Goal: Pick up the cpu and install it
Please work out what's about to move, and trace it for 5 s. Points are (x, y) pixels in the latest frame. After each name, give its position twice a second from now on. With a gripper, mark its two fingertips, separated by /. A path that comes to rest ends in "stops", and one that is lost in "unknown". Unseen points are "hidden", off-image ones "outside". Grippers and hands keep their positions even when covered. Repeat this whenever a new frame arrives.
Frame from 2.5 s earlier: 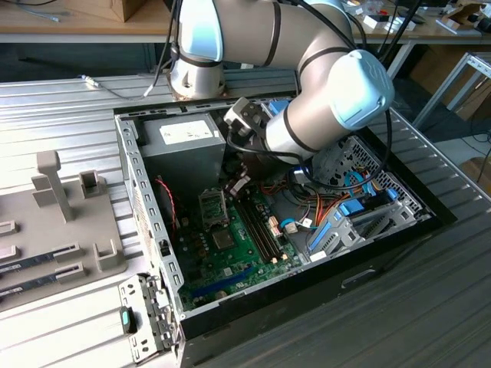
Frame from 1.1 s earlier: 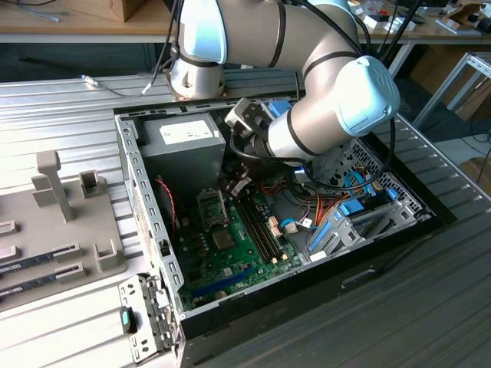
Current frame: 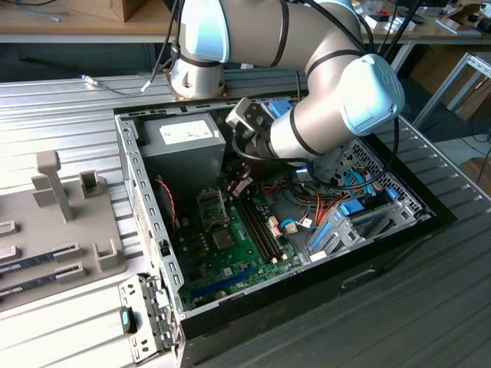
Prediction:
gripper: (221, 186)/(221, 186) (221, 187)/(221, 187) (221, 188)/(221, 188) (221, 189)/(221, 189) (222, 189)/(222, 189) (222, 189)/(222, 190) (223, 190)/(222, 190) (223, 189)/(223, 190) (223, 189)/(223, 189) (224, 190)/(224, 190) (226, 194)/(226, 195)

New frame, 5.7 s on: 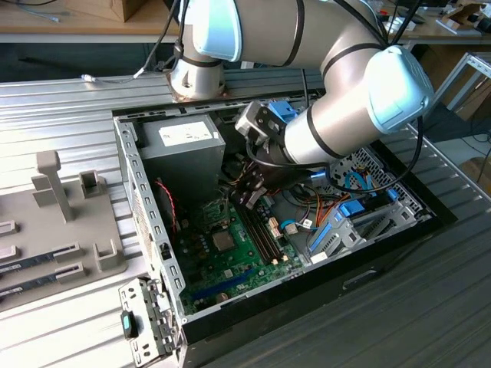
metal CPU socket load plate: (216, 212) (216, 214) (217, 216) (217, 218) (218, 221) (219, 223) (221, 233) (222, 240) stops
thin metal socket lever: (227, 206) (228, 207) (228, 208) (228, 209) (228, 209) (229, 211) stops
gripper: (228, 197)/(228, 197) (229, 198)/(229, 199) (230, 200)/(229, 200) (230, 202)/(230, 202) (232, 204)/(231, 204) (233, 206)/(233, 207) (234, 208)/(234, 209) (234, 210)/(234, 210) (235, 210)/(235, 211) (235, 210)/(235, 211) (232, 200)/(231, 201)

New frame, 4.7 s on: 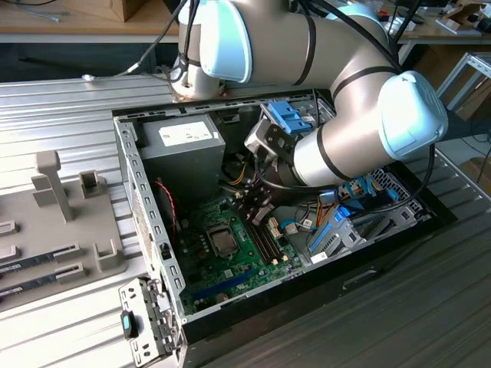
gripper: (234, 208)/(234, 208) (231, 199)/(231, 200) (232, 200)/(232, 200) (233, 196)/(233, 196) (235, 189)/(235, 190) (231, 182)/(231, 183) (229, 183)/(229, 184) (227, 185)/(227, 185) (224, 186)/(224, 186) (223, 187)/(223, 187) (224, 191)/(224, 192)

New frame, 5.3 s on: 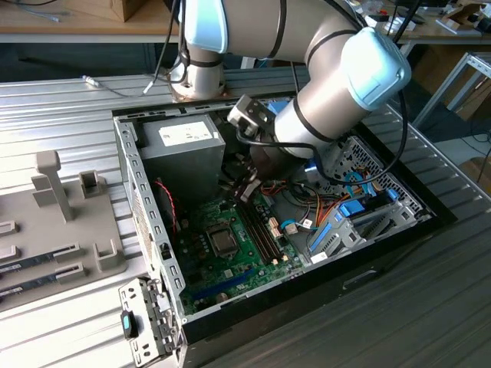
thin metal socket lever: (230, 213) (231, 215) (232, 217) (232, 219) (233, 221) (234, 222) (234, 224) (235, 226) (235, 229) stops
gripper: (227, 198)/(226, 198) (230, 205)/(230, 205) (234, 214)/(234, 214) (234, 218)/(233, 218) (233, 221)/(233, 221) (234, 225)/(234, 225) (235, 228)/(235, 228) (235, 232)/(235, 232) (235, 236)/(235, 237) (237, 242)/(237, 242) (241, 243)/(241, 243)

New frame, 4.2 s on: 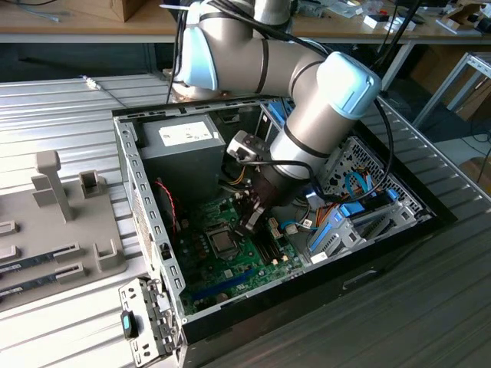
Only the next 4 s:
gripper: (236, 239)/(236, 239) (238, 243)/(238, 243) (241, 243)/(241, 244) (241, 243)/(241, 243) (242, 238)/(242, 239) (243, 233)/(242, 233) (243, 227)/(243, 228) (244, 222)/(244, 222) (244, 221)/(244, 222)

